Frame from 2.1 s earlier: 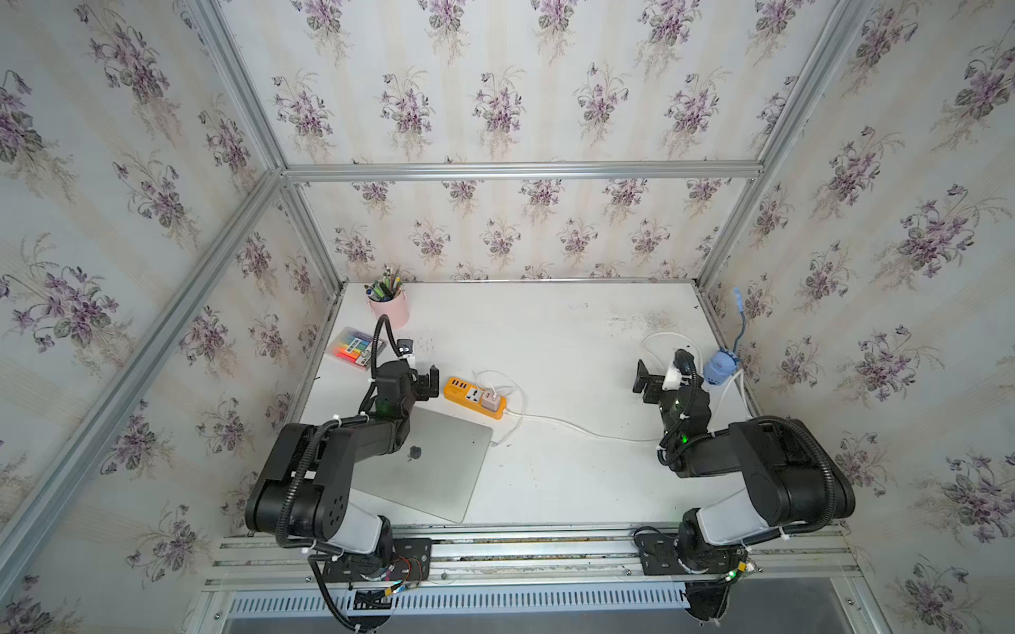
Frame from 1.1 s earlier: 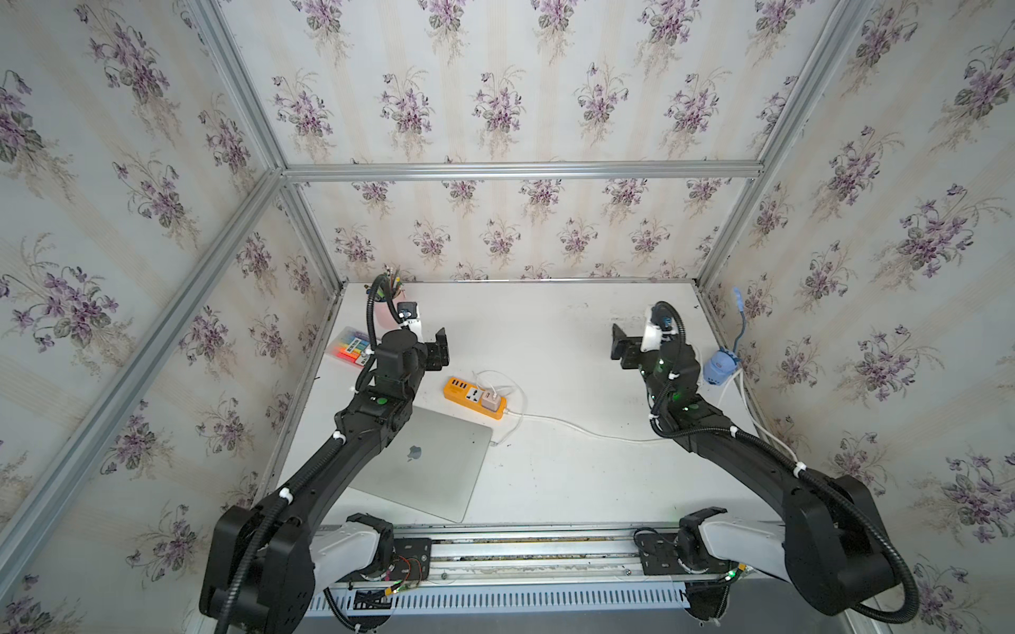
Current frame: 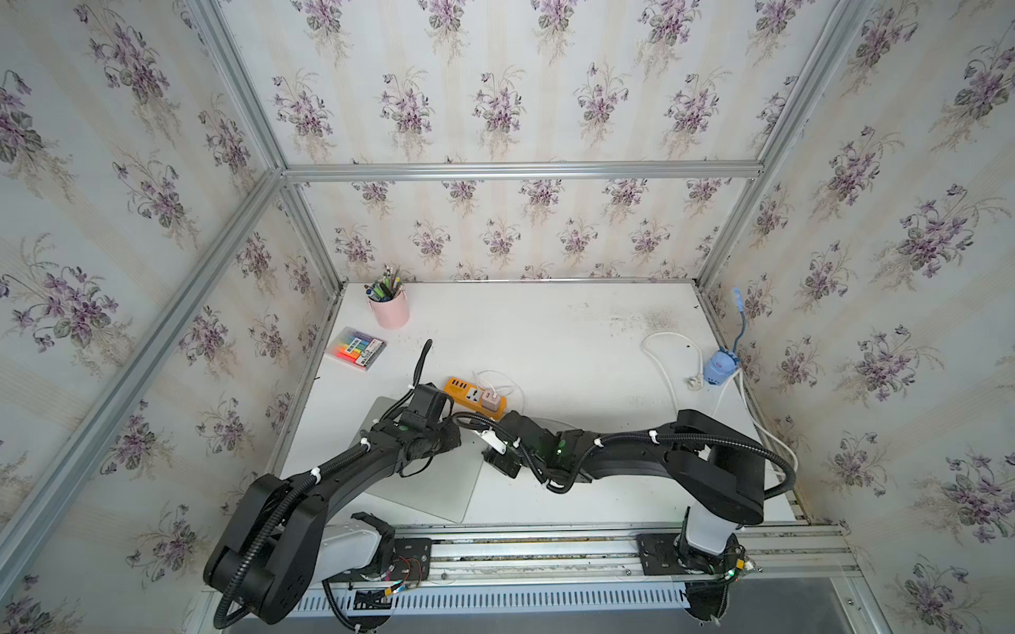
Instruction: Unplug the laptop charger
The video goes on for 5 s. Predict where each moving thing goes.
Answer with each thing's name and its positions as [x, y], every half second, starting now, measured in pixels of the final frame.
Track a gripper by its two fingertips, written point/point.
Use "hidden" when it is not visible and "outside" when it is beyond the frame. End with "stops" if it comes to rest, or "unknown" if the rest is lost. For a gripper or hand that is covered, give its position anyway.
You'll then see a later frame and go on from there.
white charging cable: [506, 399] [506, 399] [504, 398] [503, 396] [503, 395] [509, 387] [513, 375] stops
left gripper: [455, 436]/[441, 428] [457, 439]/[444, 431] [457, 441]/[444, 433] [457, 441]/[444, 433] [457, 441]/[444, 433] [457, 441]/[444, 433] [454, 443]/[442, 435] [457, 436]/[448, 426] [472, 408]/[473, 391] [479, 400]/[485, 384] [479, 401]/[485, 385]
right gripper: [484, 455]/[493, 444] [490, 455]/[498, 444] [493, 450]/[501, 441] [493, 447]/[498, 442] [498, 442]/[503, 438] [521, 407]/[525, 402] [537, 386]/[542, 381] [538, 381]/[545, 375] [512, 395]/[526, 386] [496, 395]/[509, 387] [492, 395]/[503, 389]

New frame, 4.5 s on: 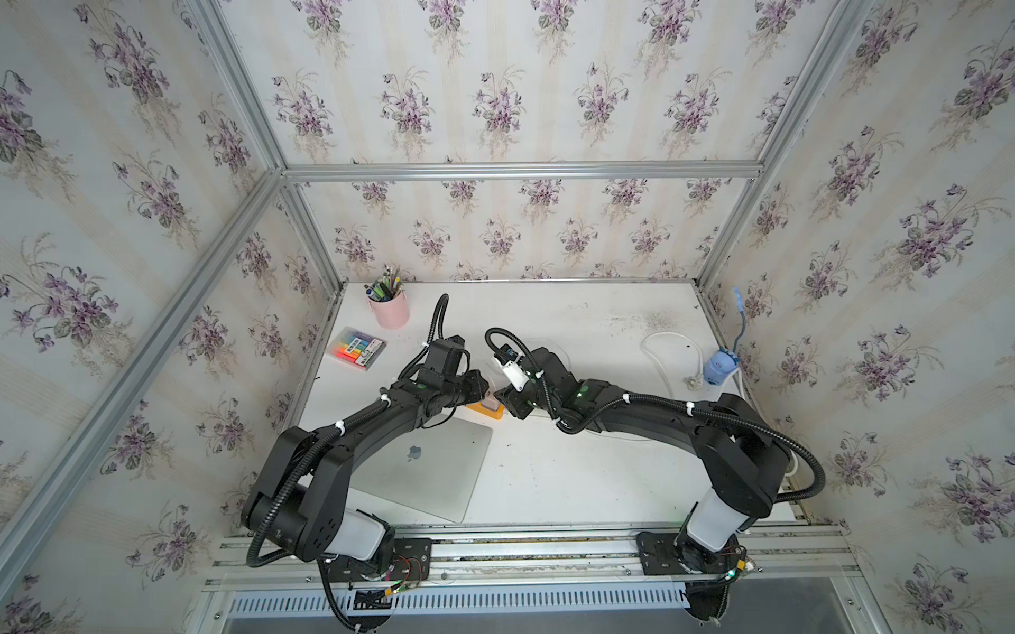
white charging cable: [511, 372] [515, 370] [519, 369] [522, 367] [524, 367] [532, 364] [558, 355] [566, 368] stops
right gripper: [495, 395]/[508, 387] [492, 395]/[502, 389] [490, 396]/[497, 391] [492, 393]/[498, 389] [497, 389]/[502, 384] [517, 380]/[522, 376] [598, 357]/[603, 352] [599, 353]/[611, 347] [521, 379]/[538, 372] [491, 402]/[505, 392] [490, 406]/[501, 395]

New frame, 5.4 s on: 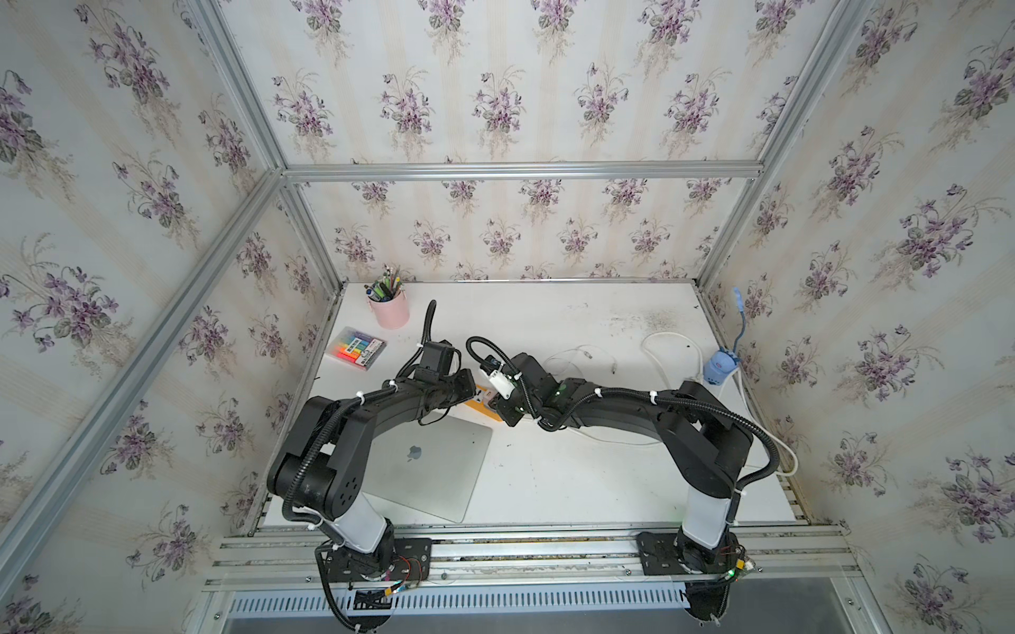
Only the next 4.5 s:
pink charger adapter: [496, 403] [495, 401] [528, 365] [584, 389] [611, 400] [620, 406] stops
left gripper: [468, 401]/[474, 385] [468, 401]/[474, 385] [468, 401]/[476, 385] [466, 404]/[472, 387] [464, 408]/[469, 389] [463, 409]/[468, 390] [465, 385]/[465, 366] [420, 391]/[387, 393] [431, 370]/[395, 370] [435, 366]/[400, 366]
right gripper: [490, 407]/[500, 396] [489, 406]/[498, 395] [525, 373]/[534, 360] [581, 395]/[588, 382] [610, 405]/[615, 392] [619, 411]/[623, 398] [625, 385]/[631, 369] [630, 366]/[658, 369] [638, 365]/[671, 368] [638, 360]/[672, 363]

